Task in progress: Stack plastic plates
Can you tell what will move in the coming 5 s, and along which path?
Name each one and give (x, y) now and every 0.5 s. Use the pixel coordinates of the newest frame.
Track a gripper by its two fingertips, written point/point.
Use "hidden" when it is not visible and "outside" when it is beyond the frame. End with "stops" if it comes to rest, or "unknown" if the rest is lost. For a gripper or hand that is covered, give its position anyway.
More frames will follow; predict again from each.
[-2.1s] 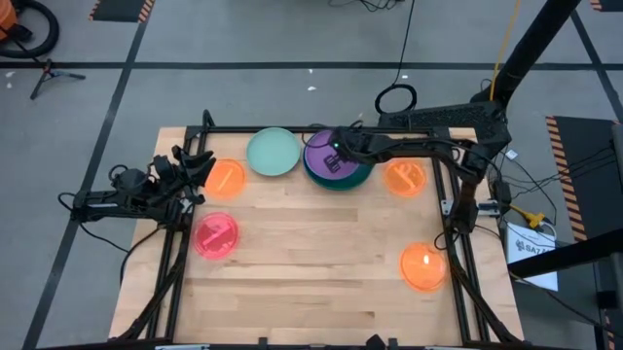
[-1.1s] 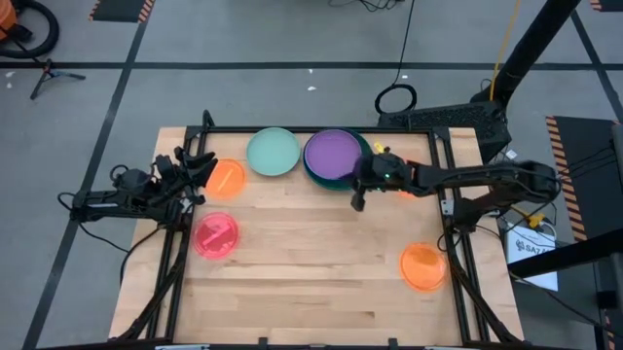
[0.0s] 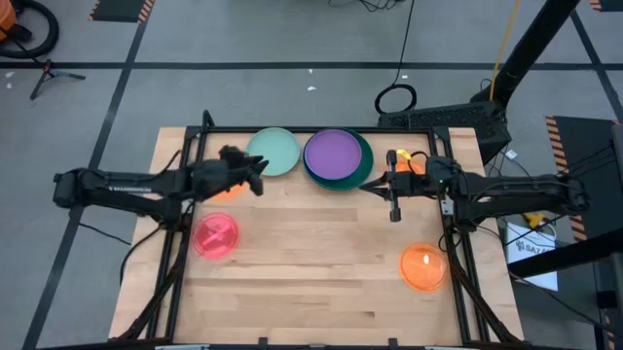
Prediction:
mint green plate: (273, 151) (273, 151) (273, 151) (273, 151) (273, 151) (273, 151) (272, 151) (269, 153) (270, 152) (267, 137) (281, 150)
robot's left gripper: (264, 156)/(269, 160) (253, 145)/(259, 149) (242, 139)/(248, 142) (245, 140)/(250, 143) (247, 141)/(248, 141) (246, 138)/(251, 141) (244, 142)/(252, 145) (247, 142)/(254, 146) (251, 143)/(252, 143) (243, 124)/(243, 124) (259, 127)/(259, 127)

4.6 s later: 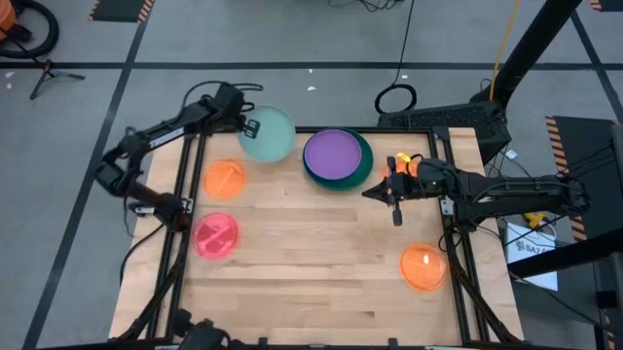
mint green plate: (267, 133) (285, 154) (303, 175) (315, 190) (315, 191) (317, 192) (320, 184) (323, 174) (334, 154) stops
robot's left gripper: (242, 120)/(243, 120) (264, 132)/(264, 132) (279, 157)/(279, 157) (290, 170)/(290, 170) (290, 170)/(290, 170) (292, 171)/(294, 173) (287, 158)/(294, 168) (277, 142)/(285, 152) (267, 133)/(276, 143) (243, 129)/(253, 138) (239, 129)/(249, 138)
robot's right gripper: (362, 193)/(362, 193) (358, 188)/(358, 188) (346, 182)/(348, 175) (338, 177)/(342, 169) (330, 176)/(334, 169) (332, 171)/(332, 170) (332, 167)/(332, 166) (339, 153)/(339, 153) (356, 130)/(356, 130) (349, 132)/(349, 132) (346, 134)/(347, 133)

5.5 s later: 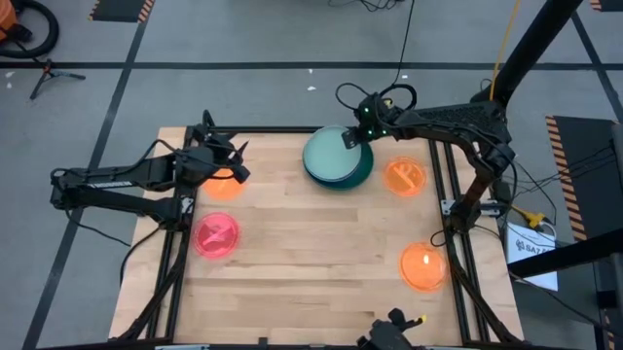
robot's left gripper: (238, 131)/(248, 141) (234, 143)/(243, 152) (232, 165)/(241, 173) (244, 190)/(252, 198) (238, 183)/(247, 190) (240, 178)/(248, 185) (239, 178)/(246, 184) (239, 178)/(247, 184) (239, 178)/(247, 185) stops
robot's right gripper: (346, 136)/(351, 134) (350, 135)/(355, 132) (348, 172)/(349, 169) (350, 179)/(350, 175) (351, 179)/(351, 175) (361, 186)/(361, 182) (366, 192)/(366, 188) stops

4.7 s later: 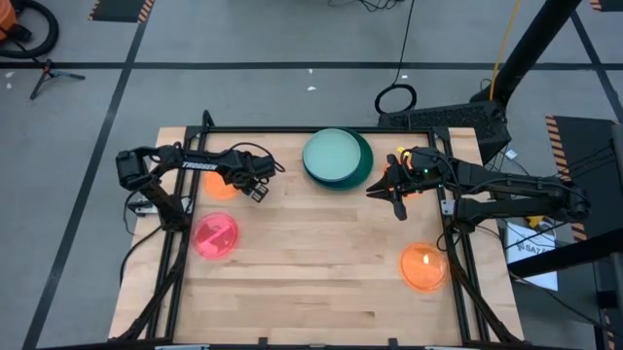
translucent orange plate: (224, 179) (224, 179) (224, 179) (226, 176) (230, 178) (256, 177) (291, 167) (313, 158) (320, 152) (323, 153) (327, 157)
robot's left gripper: (242, 182)/(247, 185) (243, 181)/(247, 185) (243, 181)/(247, 184) (246, 184)/(246, 185) (246, 187)/(246, 187) (265, 194)/(265, 194) (291, 189)/(291, 189) (307, 171)/(307, 171) (316, 166)/(316, 166) stops

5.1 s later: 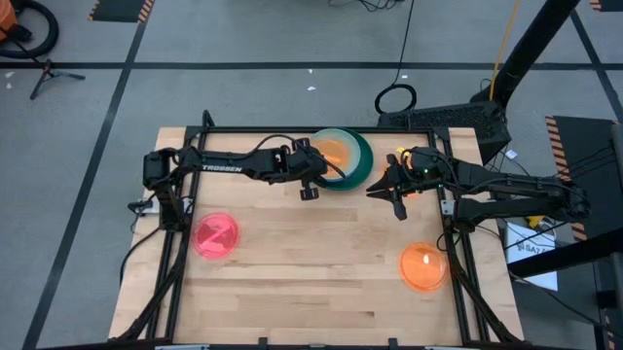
translucent orange plate: (405, 176) (405, 176) (405, 176) (405, 176) (405, 176) (405, 176) (405, 176) (405, 176) (406, 175) (409, 172) (386, 166)
robot's left gripper: (319, 165)/(320, 168) (313, 178)/(313, 181) (282, 182)/(282, 186) (265, 181)/(266, 184) (254, 163)/(255, 166) stops
robot's right gripper: (366, 194)/(366, 190) (369, 194)/(369, 191) (376, 185)/(378, 182) (385, 185)/(387, 183) (409, 199)/(411, 197) (389, 186)/(393, 183) (387, 192)/(393, 186) (386, 186)/(390, 183) (386, 185)/(387, 185) (391, 184)/(391, 184) (380, 160)/(380, 160)

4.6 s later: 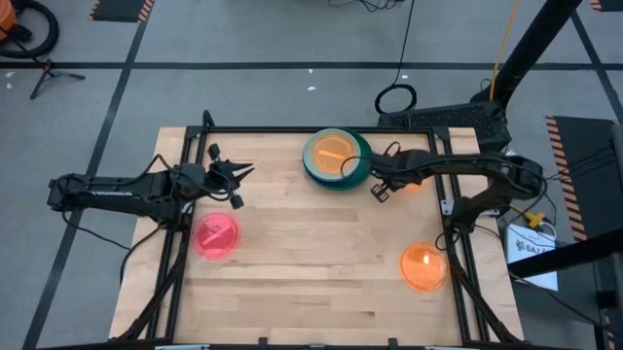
translucent orange plate: (410, 171) (381, 165) (351, 158) (333, 155) stops
robot's left gripper: (253, 164)/(255, 168) (253, 164)/(255, 167) (253, 164)/(255, 167) (253, 164)/(255, 168) (253, 164)/(255, 168) (253, 164)/(255, 168) (254, 169)/(255, 172) (254, 170)/(256, 174) (254, 177)/(256, 180) (258, 201)/(260, 203) (247, 233)/(249, 235)
robot's right gripper: (392, 180)/(392, 180) (371, 156)/(371, 156) (334, 171)/(334, 171) (335, 176)/(335, 176) (333, 174)/(333, 171) (337, 177)/(338, 170) (320, 184)/(320, 179) (319, 175)/(319, 172) (314, 177)/(315, 175) (327, 176)/(327, 174) (337, 182)/(337, 179)

